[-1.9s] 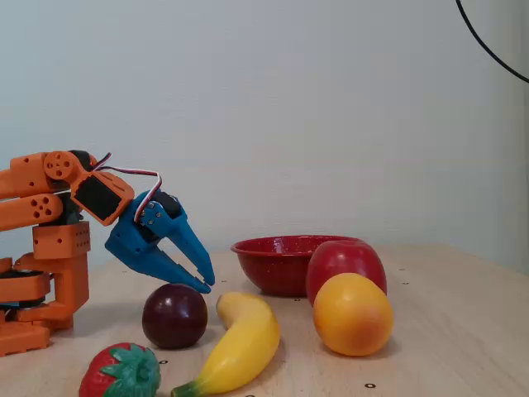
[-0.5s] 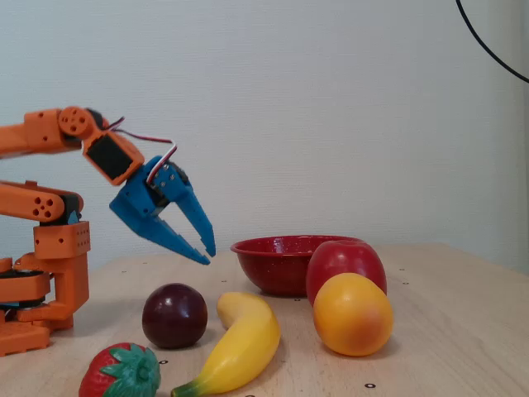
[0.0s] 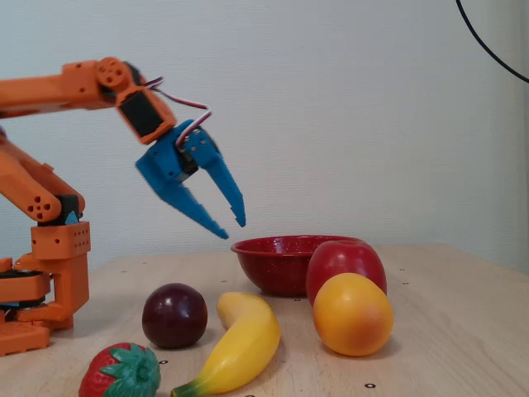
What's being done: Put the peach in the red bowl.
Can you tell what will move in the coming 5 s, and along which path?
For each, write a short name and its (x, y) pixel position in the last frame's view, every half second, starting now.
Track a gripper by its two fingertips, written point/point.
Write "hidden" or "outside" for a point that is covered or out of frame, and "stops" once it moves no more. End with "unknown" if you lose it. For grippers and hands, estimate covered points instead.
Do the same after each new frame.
blue robot gripper: (226, 237)/(243, 225) (256, 241)/(293, 224) (278, 267)/(344, 232) (299, 293)/(396, 240) (310, 312)/(427, 250) (305, 320)/(426, 261) (304, 336)/(427, 282) (318, 348)/(439, 286) (323, 350)/(441, 285) (323, 350)/(434, 297) (322, 349)/(416, 318)

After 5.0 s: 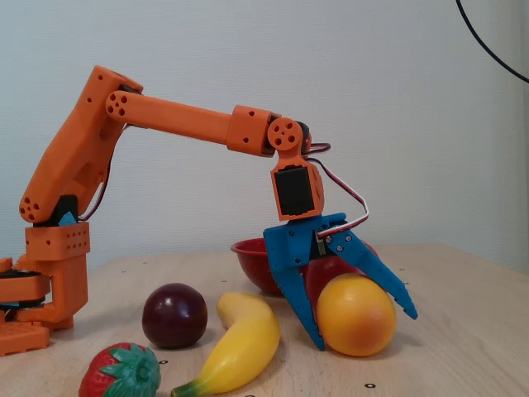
yellow-orange peach: (356, 314) (350, 288) (343, 262) (334, 218) (310, 153) (296, 173) (296, 220) (302, 254) (315, 257) (323, 259) (323, 259)
blue robot gripper: (322, 349)/(416, 318) (316, 322)/(407, 290) (310, 296)/(399, 262) (304, 254)/(388, 213) (293, 189)/(352, 141) (283, 203)/(326, 164) (280, 244)/(325, 215) (280, 261)/(329, 239) (283, 208)/(325, 181) (271, 168)/(296, 147) (224, 172)/(231, 164)

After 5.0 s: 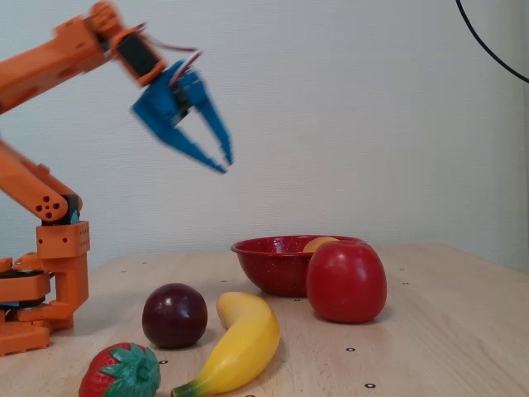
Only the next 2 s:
blue robot gripper: (224, 172)/(231, 164) (215, 242)/(219, 233) (230, 264)/(232, 255) (212, 288)/(216, 280) (212, 288)/(216, 280)

